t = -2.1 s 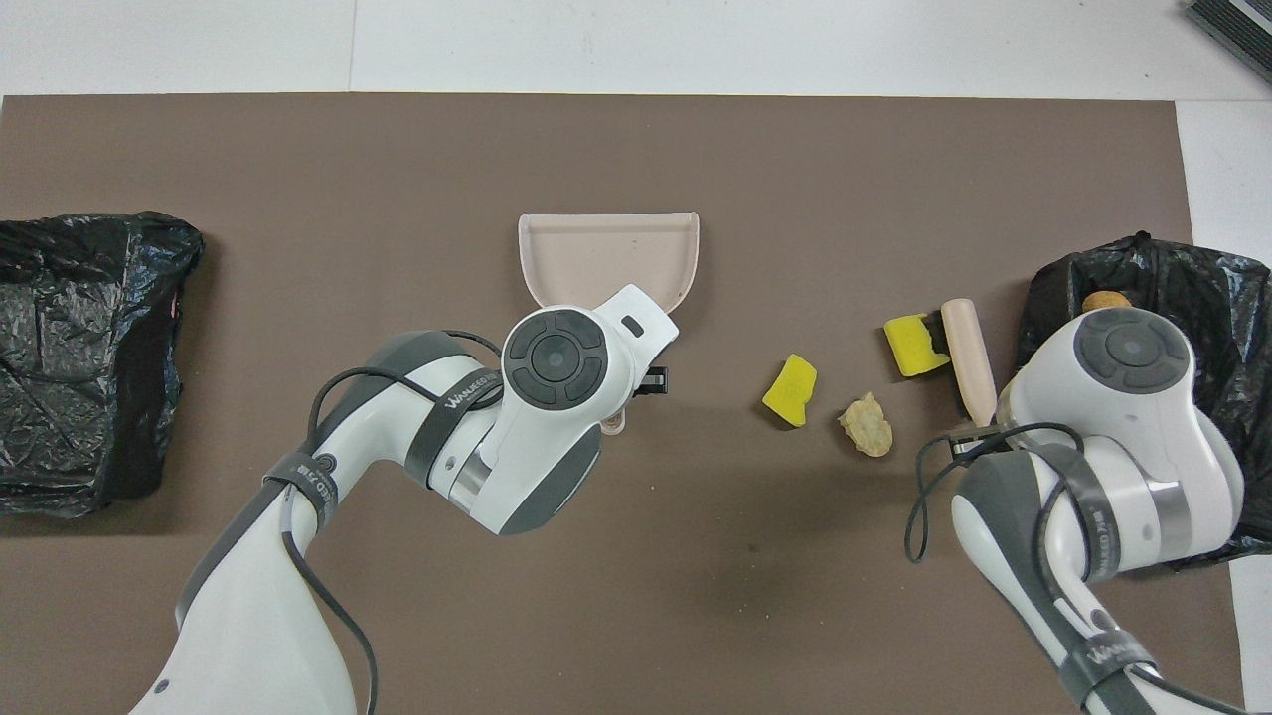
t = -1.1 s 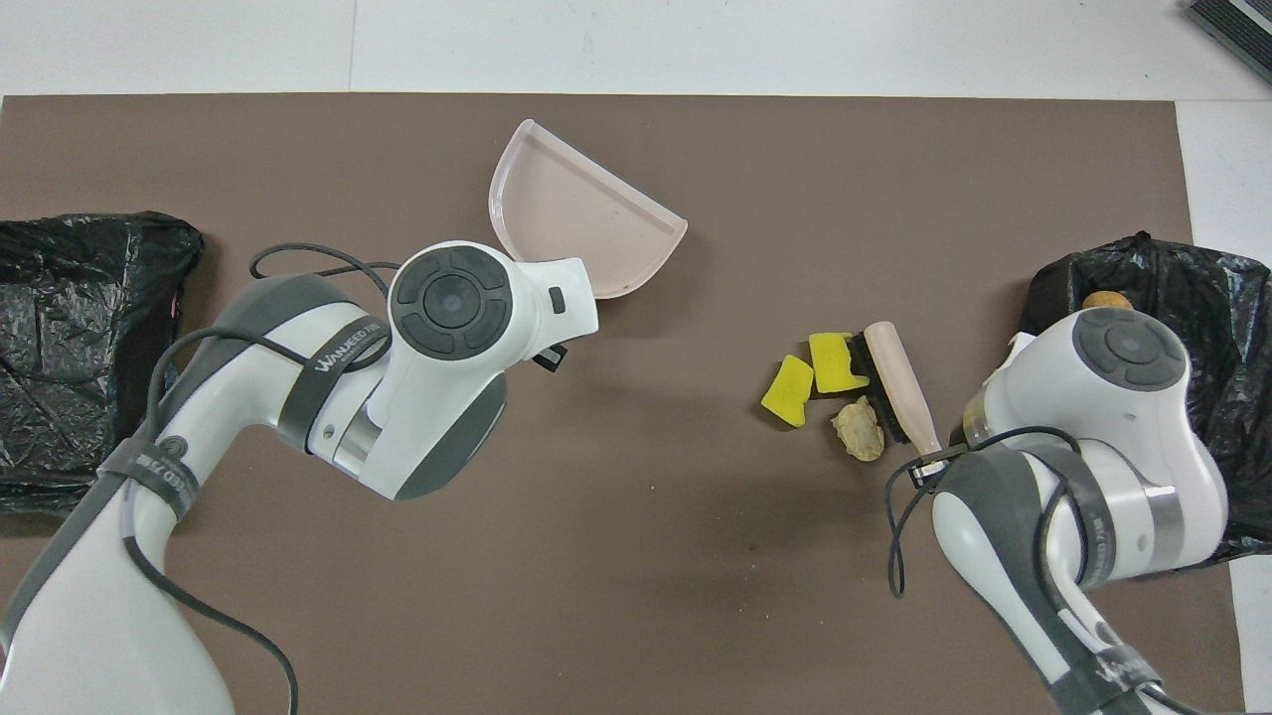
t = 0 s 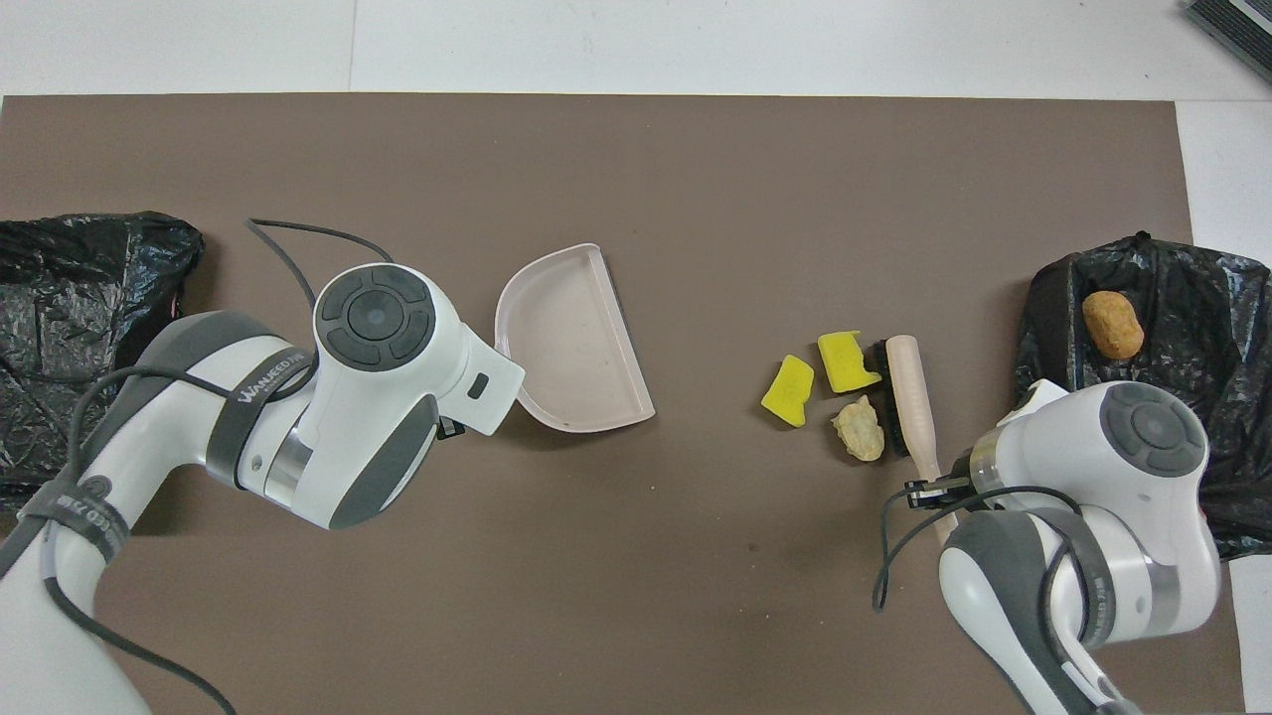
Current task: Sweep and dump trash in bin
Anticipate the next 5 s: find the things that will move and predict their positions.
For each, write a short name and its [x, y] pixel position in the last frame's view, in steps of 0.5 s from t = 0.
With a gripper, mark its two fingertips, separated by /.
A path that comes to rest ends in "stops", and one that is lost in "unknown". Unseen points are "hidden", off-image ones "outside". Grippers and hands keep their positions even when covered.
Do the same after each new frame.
beige dustpan: [559, 346] [613, 392] [616, 393] [613, 389] [600, 370] [581, 345] [534, 314] [338, 284] [58, 286] [0, 330] [0, 381]
beige hand brush: [924, 451] [879, 452] [781, 449] [692, 457] [723, 450] [779, 439] [765, 447] [693, 494] [633, 560] stops
yellow sponge wedge: [789, 389] [783, 387] [695, 371] [611, 380] [572, 370] [550, 349] [503, 321] [309, 297] [52, 296] hidden hidden
notched yellow sponge piece: [847, 362] [823, 347] [736, 332] [645, 340] [623, 335] [620, 316] [572, 283] [376, 247] [76, 246] [0, 274] hidden
small pastry piece: [859, 429] [832, 422] [740, 416] [652, 429] [636, 407] [639, 370] [598, 337] [411, 298] [114, 288] [18, 335] [32, 386]
robot's left gripper: [485, 429]/[479, 405] [508, 441]/[501, 417] [509, 442]/[502, 418] [510, 442]/[502, 419] [503, 437]/[490, 417] [479, 419]/[464, 400] [355, 396]/[335, 376] [125, 386]/[101, 369] outside outside outside
robot's right gripper: [913, 501]/[892, 502] [866, 492]/[846, 491] [777, 492]/[756, 494] [688, 508]/[668, 512] [761, 495]/[740, 498] [801, 487]/[780, 490] [746, 514]/[724, 515] [663, 587]/[641, 589] [651, 602]/[621, 605] [704, 573]/[621, 577] [818, 485]/[723, 501]

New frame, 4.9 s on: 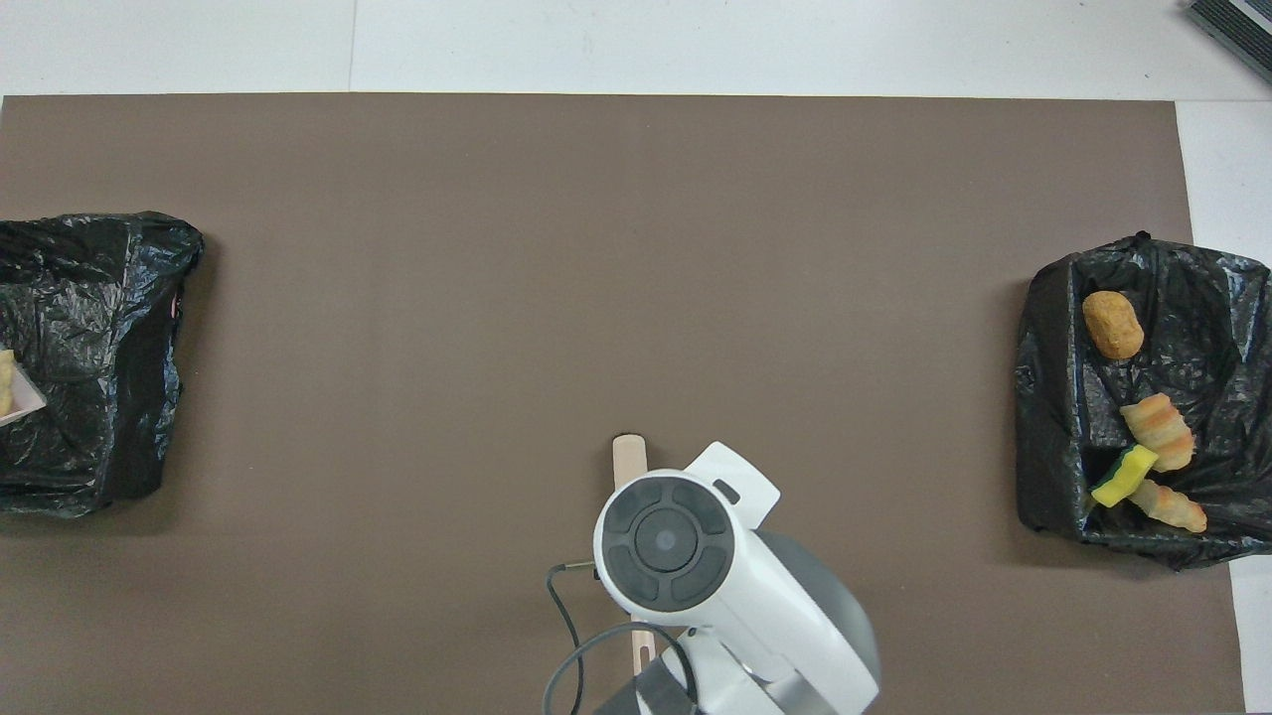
beige dustpan: [0, 377] [0, 387] hidden [4, 280] [164, 211] [360, 179] [482, 206] [548, 238] [650, 290] [660, 278] [661, 278]
small pastry piece: [0, 381] [85, 393] [85, 393] [85, 393] [85, 393] [85, 393] hidden hidden [85, 393] stops
robot's left gripper: outside outside outside outside [10, 305]/outside [297, 298]/[270, 281] [483, 341]/[455, 334] [637, 387]/[612, 386] [672, 378]/[648, 378] [675, 372]/[635, 373] [597, 317]/[517, 329]
robot's right gripper: [777, 517]/[684, 529] [944, 409]/[844, 429] [1091, 363]/[993, 387] [1199, 335]/[1091, 337] [1219, 337]/[1109, 330] [1212, 336]/[1102, 333] [1181, 341]/[1077, 336] stops

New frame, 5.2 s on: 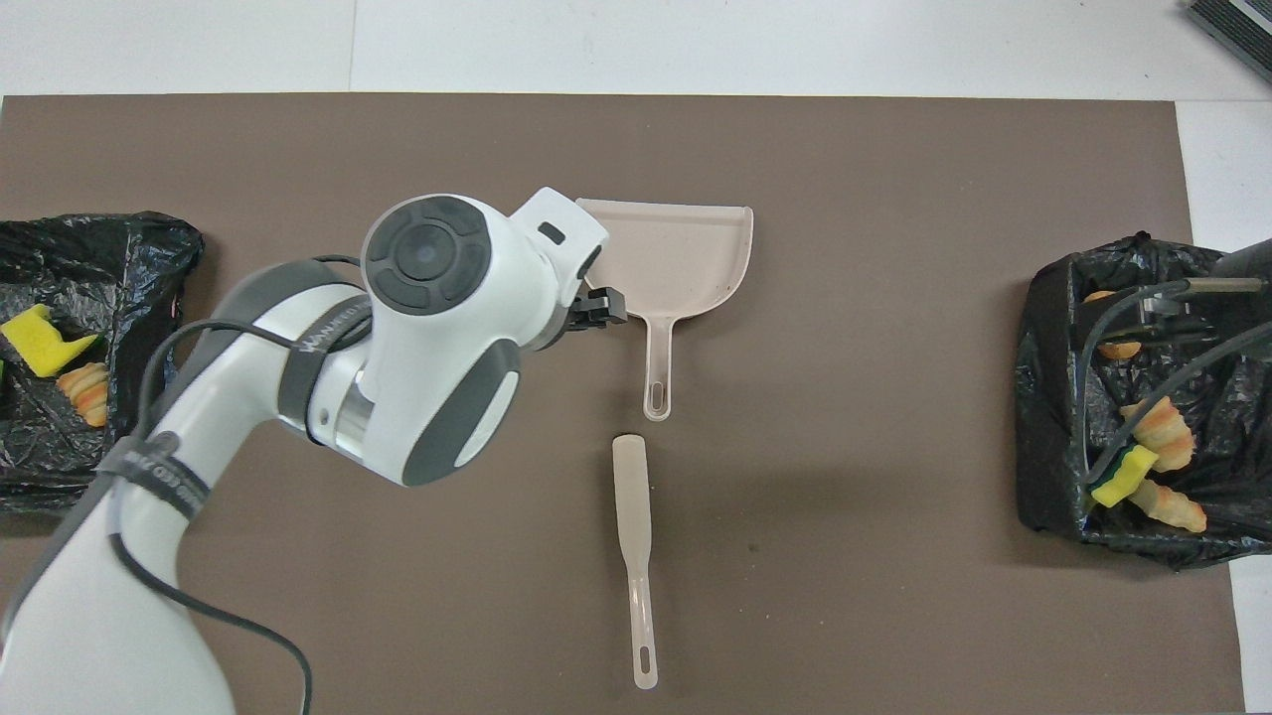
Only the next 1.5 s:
robot's left gripper: [514, 323]/[428, 330] [332, 352]/[238, 350] [188, 349]/[80, 353] [125, 380]/[2, 385]

